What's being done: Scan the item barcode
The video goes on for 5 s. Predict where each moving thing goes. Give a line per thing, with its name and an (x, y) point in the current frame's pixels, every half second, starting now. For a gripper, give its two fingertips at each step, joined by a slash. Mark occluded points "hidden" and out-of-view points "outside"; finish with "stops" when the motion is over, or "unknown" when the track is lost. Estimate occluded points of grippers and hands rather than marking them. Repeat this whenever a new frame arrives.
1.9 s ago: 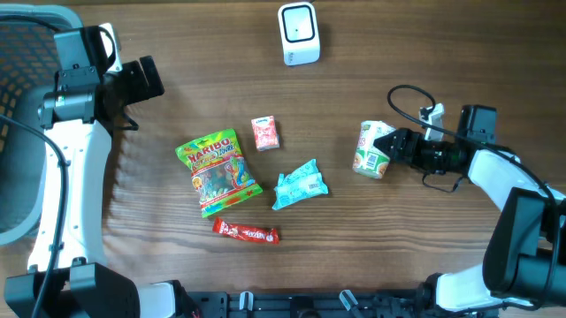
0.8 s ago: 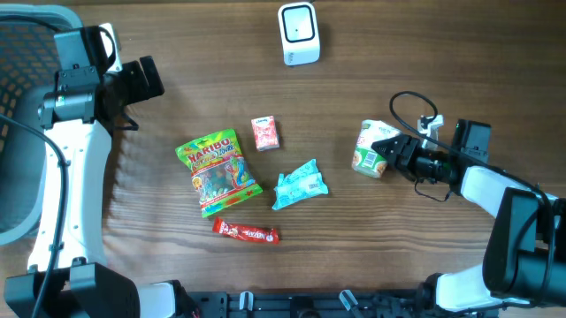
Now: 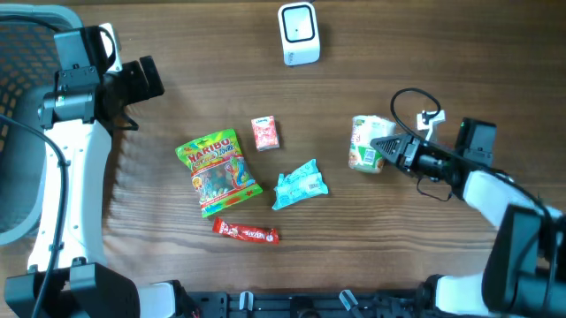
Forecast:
cup of instant noodles: (371, 144) (343, 168) (346, 166) (344, 169) (344, 170) (342, 168) (347, 141) (353, 116) (353, 85) (324, 39) (307, 13)
right gripper: (371, 142)/(377, 155) (375, 155)/(382, 165) (373, 141)/(385, 152) (342, 157)/(359, 164) (331, 165)/(351, 171) (329, 164)/(349, 170) (336, 133)/(348, 141) (342, 106)/(349, 116) (342, 78)/(350, 86) (312, 41)/(324, 47) (295, 19)/(309, 22)

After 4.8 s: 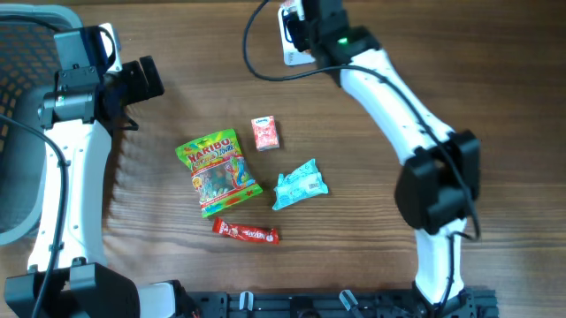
cup of instant noodles: (306, 12) (308, 14) (310, 15) (311, 16) (356, 60) (400, 105) (444, 149) stops
right gripper: (294, 19)/(308, 23) (296, 18)/(310, 21) (297, 16)/(312, 19) (299, 14)/(315, 18) (342, 41)/(360, 42) (384, 68)/(404, 67) (427, 95)/(449, 92) (362, 117)/(381, 117) (296, 138)/(314, 142) (274, 149)/(294, 152) (280, 154)/(306, 152)

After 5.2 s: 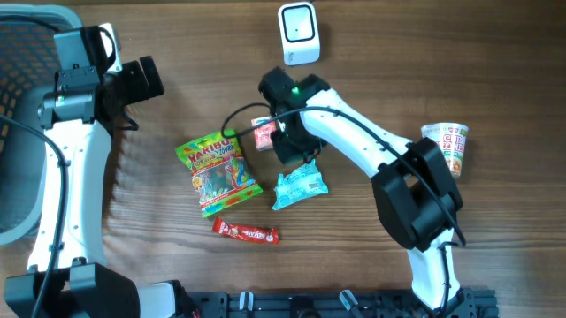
light blue packet: (300, 185) (303, 193) (303, 193) (305, 192) (312, 188) (311, 192) (312, 189) (337, 176) (358, 166) stops
right gripper: (283, 161)/(309, 158) (318, 179)/(338, 183) (294, 164)/(305, 170) (298, 175)/(312, 184) (333, 169)/(346, 172) (317, 173)/(327, 183) (307, 179)/(320, 189) (329, 172)/(341, 179) (351, 161)/(362, 164) (347, 159)/(359, 163) (339, 163)/(352, 167)

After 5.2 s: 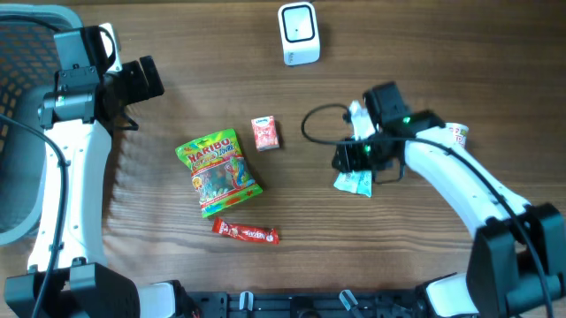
light blue packet: (356, 168) (356, 168) (356, 168) (356, 169) (355, 173) (364, 157) (366, 155) (359, 153) (374, 129) (353, 80) (319, 22)
right gripper: (336, 164)/(349, 169) (346, 150)/(360, 156) (370, 144)/(387, 148) (364, 151)/(376, 159) (357, 164)/(366, 173) (364, 153)/(370, 163) (367, 153)/(373, 161) (360, 147)/(366, 154) (372, 123)/(379, 130) (349, 76)/(356, 82) (313, 22)/(320, 24)

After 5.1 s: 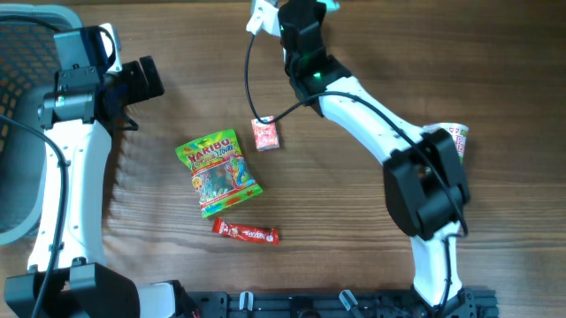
light blue packet: (310, 7) (303, 12) (303, 12) hidden (371, 149) (375, 170) stops
right gripper: (303, 7)/(310, 9) (297, 5)/(304, 9) (303, 5)/(310, 10) (332, 38)/(340, 41) (364, 146)/(373, 149) (365, 168)/(377, 168) (367, 159)/(384, 159) (366, 163)/(383, 162) (366, 169)/(382, 168) (364, 179)/(379, 178) (362, 189)/(377, 189)

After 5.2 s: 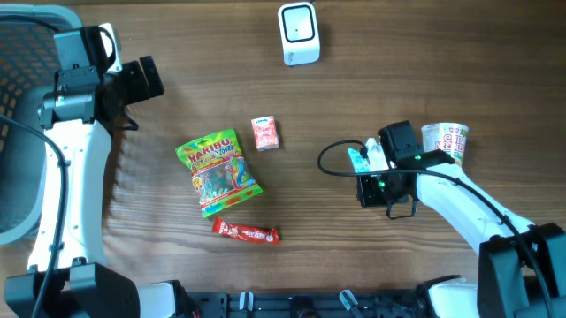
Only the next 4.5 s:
small red tissue pack: (265, 133) (265, 133) (265, 133) (265, 133) (265, 133) (265, 133) (264, 135) (299, 122) (331, 119) (342, 119)
right gripper: (362, 193)/(376, 193) (318, 148)/(331, 159) (268, 128)/(281, 138) (263, 124)/(275, 133) (266, 124)/(277, 133) (266, 125)/(277, 134) (267, 131)/(274, 138) (304, 120)/(310, 126) (336, 117)/(341, 123) (347, 119)/(352, 123)

